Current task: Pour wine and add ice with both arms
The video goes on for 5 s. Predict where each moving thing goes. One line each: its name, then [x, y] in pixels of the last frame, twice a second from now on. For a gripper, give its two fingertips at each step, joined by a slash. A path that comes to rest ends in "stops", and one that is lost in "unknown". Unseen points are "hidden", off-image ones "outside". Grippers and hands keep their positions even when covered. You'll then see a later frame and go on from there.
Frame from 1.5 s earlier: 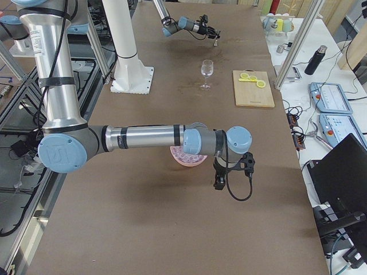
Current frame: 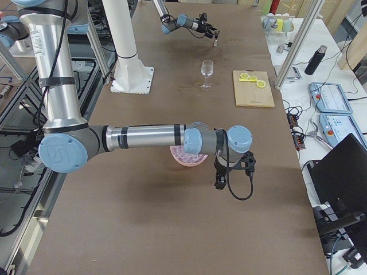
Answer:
robot's left gripper: [215, 31]/[216, 38] [213, 27]/[213, 33] [211, 26]/[211, 32] [213, 22]/[213, 28] [214, 13]/[215, 19] [215, 8]/[215, 14] [215, 8]/[216, 15] [217, 9]/[218, 14] [217, 6]/[219, 10] stops
robot's right gripper: [217, 166]/[217, 185] [217, 165]/[217, 185] [220, 163]/[219, 182] [221, 149]/[221, 168] [207, 126]/[209, 143] [200, 120]/[203, 136] [194, 127]/[199, 141] [194, 133]/[199, 147] [193, 137]/[198, 150] [191, 138]/[196, 151] [191, 139]/[195, 151]

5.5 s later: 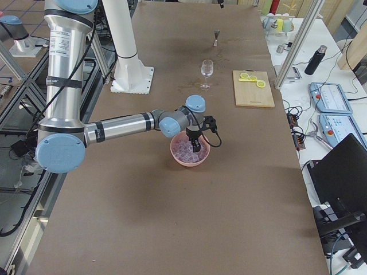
clear ice cube: [197, 151] [197, 150] [197, 148] [199, 145] [205, 134] [208, 107] [211, 81] [211, 70] [209, 65] [207, 61] [206, 63]
robot's left gripper: [219, 5]/[221, 9] [218, 5]/[221, 9] [219, 5]/[221, 9] [220, 3]/[222, 8] outside/[222, 3] outside/[219, 2] stops
robot's right gripper: [191, 142]/[195, 152] [191, 143]/[194, 153] [192, 147]/[194, 150] [196, 142]/[197, 146] [202, 131]/[203, 135] [213, 106]/[214, 110] [215, 77]/[215, 80] [209, 63]/[209, 67] [208, 59]/[208, 63] stops

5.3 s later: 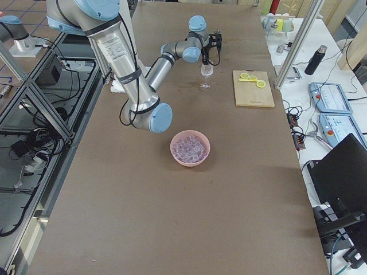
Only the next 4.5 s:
clear ice cube: [206, 64] [206, 68] [207, 71] stops
robot's left gripper: outside/[219, 3] outside/[220, 2] outside outside outside stops
robot's right gripper: [207, 56]/[207, 65] [212, 67]/[214, 80] [215, 100]/[220, 114] [212, 142]/[218, 158] [209, 158]/[213, 175] [210, 169]/[211, 189] [208, 177]/[208, 198] [209, 175]/[207, 196] [208, 172]/[206, 193] [209, 172]/[207, 193]

